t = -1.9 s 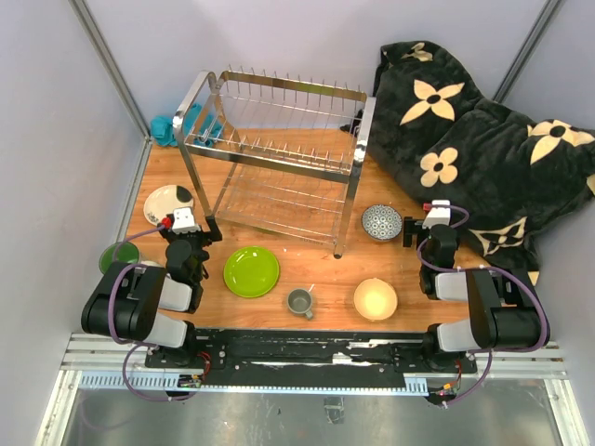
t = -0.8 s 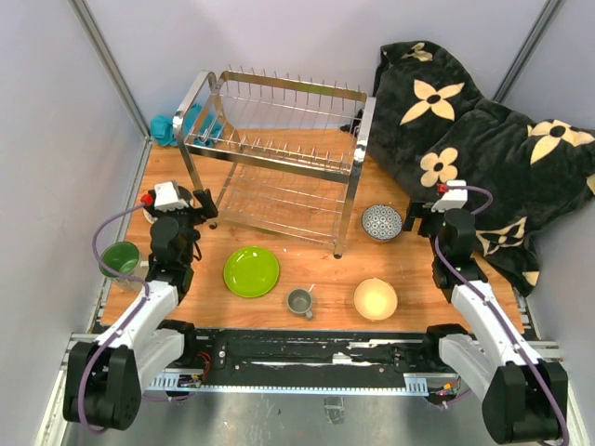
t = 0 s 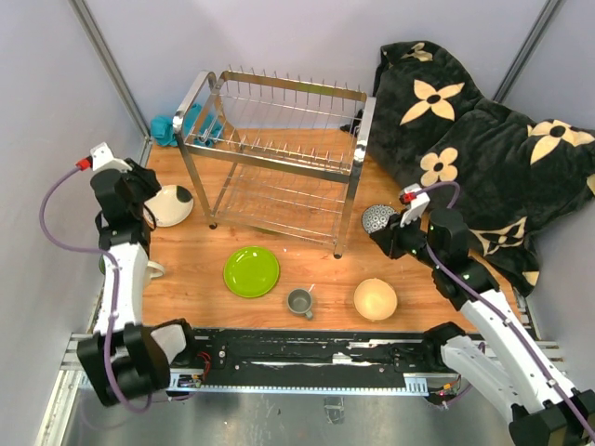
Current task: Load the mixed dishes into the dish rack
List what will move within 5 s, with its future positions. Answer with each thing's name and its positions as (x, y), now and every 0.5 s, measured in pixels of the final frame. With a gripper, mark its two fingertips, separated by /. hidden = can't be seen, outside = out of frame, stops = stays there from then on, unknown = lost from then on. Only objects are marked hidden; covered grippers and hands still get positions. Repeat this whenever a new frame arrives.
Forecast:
two-tier metal dish rack: (276, 155) (276, 155) (274, 152) (279, 145) (283, 142) (284, 143) (285, 143) (286, 144) (286, 144) (286, 144) (282, 140)
robot's left gripper: (148, 174)/(153, 170) (180, 161)/(187, 157) (194, 161)/(200, 158) (201, 172)/(205, 169) (204, 176)/(209, 174) (209, 187)/(214, 186) (198, 187)/(206, 184) (184, 180)/(185, 180) (219, 198)/(219, 198) (265, 213)/(266, 213) (256, 203)/(256, 203)
robot's right gripper: (371, 234)/(373, 232) (340, 230)/(340, 229) (331, 218)/(331, 218) (338, 211)/(338, 211) (343, 204)/(343, 204) (343, 203)/(343, 203) (347, 199)/(347, 199) (356, 212)/(356, 212) (364, 230)/(365, 230) (371, 223)/(371, 223) (362, 203)/(363, 203)

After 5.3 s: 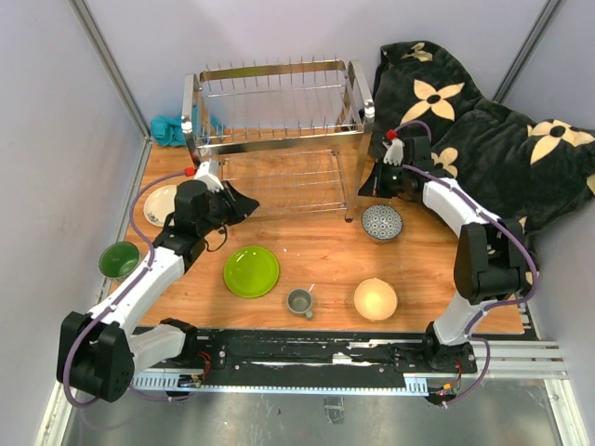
black-and-white patterned bowl: (381, 222) (381, 222) (381, 222) (381, 222) (381, 222) (381, 222) (381, 222) hidden hidden (355, 234) (339, 215)
robot's left gripper: (257, 202)/(257, 202) (259, 200)/(260, 200) (259, 198)/(260, 198) (293, 221)/(296, 221) (363, 217)/(378, 226) (377, 222)/(390, 235) (380, 227)/(391, 241) (381, 231)/(390, 245) (384, 237)/(386, 240) (368, 242)/(369, 243) (351, 219)/(352, 219)
robot's right gripper: (358, 193)/(359, 193) (360, 209)/(361, 209) (349, 191)/(349, 191) (363, 197)/(368, 198) (403, 212)/(421, 217) (416, 219)/(439, 227) (421, 227)/(445, 236) (422, 229)/(446, 239) (422, 230)/(446, 240) (419, 230)/(442, 240) (413, 230)/(435, 240)

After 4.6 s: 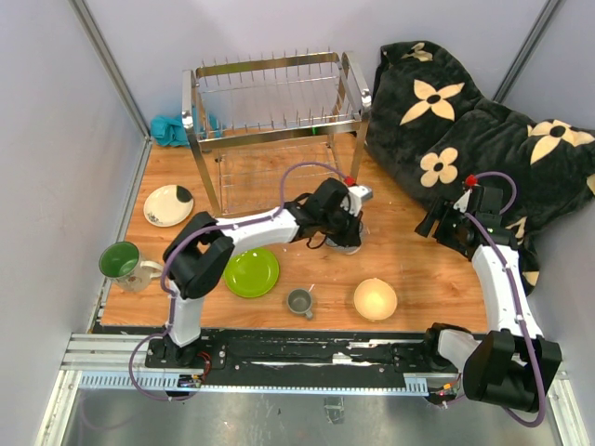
black-and-white patterned bowl: (348, 236) (336, 207) (330, 186) (327, 166) (327, 146) (324, 138) (322, 137) (321, 139) stops
robot's left gripper: (360, 243)/(360, 243) (346, 209)/(347, 209) (337, 183)/(338, 183) (325, 159)/(325, 158) (325, 135)/(325, 135) (323, 125)/(323, 124) (317, 120)/(317, 120) (318, 128)/(318, 128) stops
robot's right gripper: (417, 229)/(440, 240) (412, 230)/(434, 240) (406, 227)/(427, 238) (398, 225)/(418, 236) (399, 219)/(419, 232) (400, 211)/(420, 224) stops

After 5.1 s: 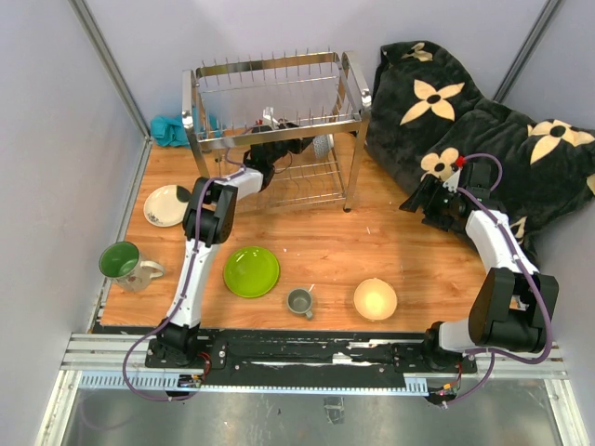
robot's left gripper: (319, 131)/(319, 130) (321, 135)/(321, 135) (316, 142)/(322, 135) (308, 140)/(320, 129) (302, 155)/(315, 146) (323, 179)/(336, 174) (332, 213)/(347, 215) (356, 264)/(371, 279) (377, 293)/(390, 314) (380, 300)/(392, 321) (376, 305)/(387, 324)

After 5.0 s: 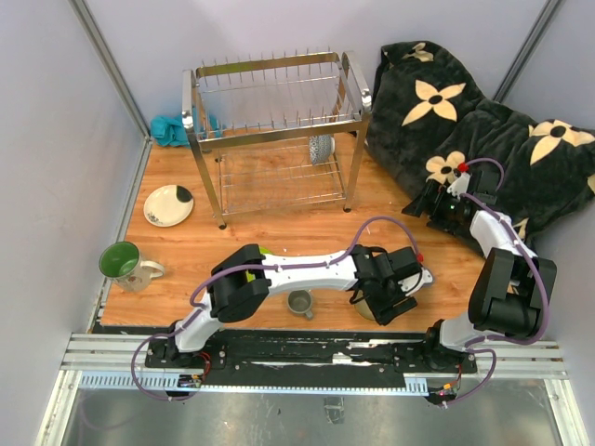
cream-yellow bowl: (376, 299) (376, 299) hidden (377, 289) (366, 278) (343, 250) (345, 232) (339, 199) (330, 176) (328, 170) (329, 167)
robot's left gripper: (377, 305)/(387, 324) (378, 306)/(385, 320) (378, 303)/(380, 308) (377, 300)/(381, 307) (381, 301)/(381, 302) (360, 253)/(361, 254) (356, 234)/(357, 235) (345, 200)/(345, 200) (331, 171)/(331, 171) (331, 160)/(331, 160) (329, 156)/(329, 156)
robot's right gripper: (405, 212)/(428, 224) (405, 212)/(427, 224) (405, 212)/(427, 224) (405, 212)/(427, 224) (405, 211)/(427, 224) (404, 212)/(426, 224) (404, 213)/(426, 225) (404, 216)/(426, 230) (405, 220)/(428, 235) stops

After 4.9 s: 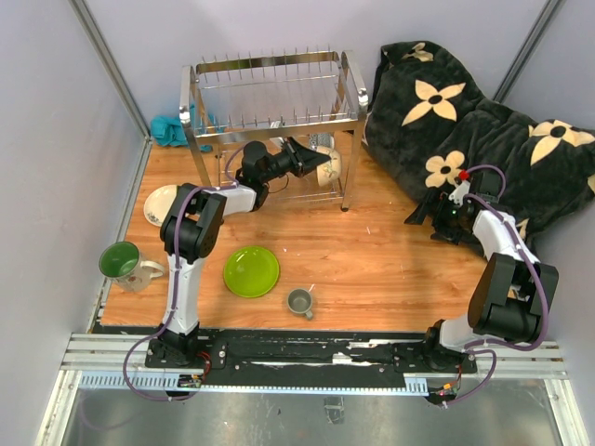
robot's left gripper: (329, 157)/(329, 157) (332, 159)/(332, 158) (331, 163)/(331, 162) (330, 162)/(330, 162) (327, 163)/(327, 163) (327, 165)/(327, 165) (326, 168)/(329, 164) (319, 171)/(330, 161) (318, 163)/(330, 152) (310, 172)/(323, 162) (312, 198)/(328, 191)

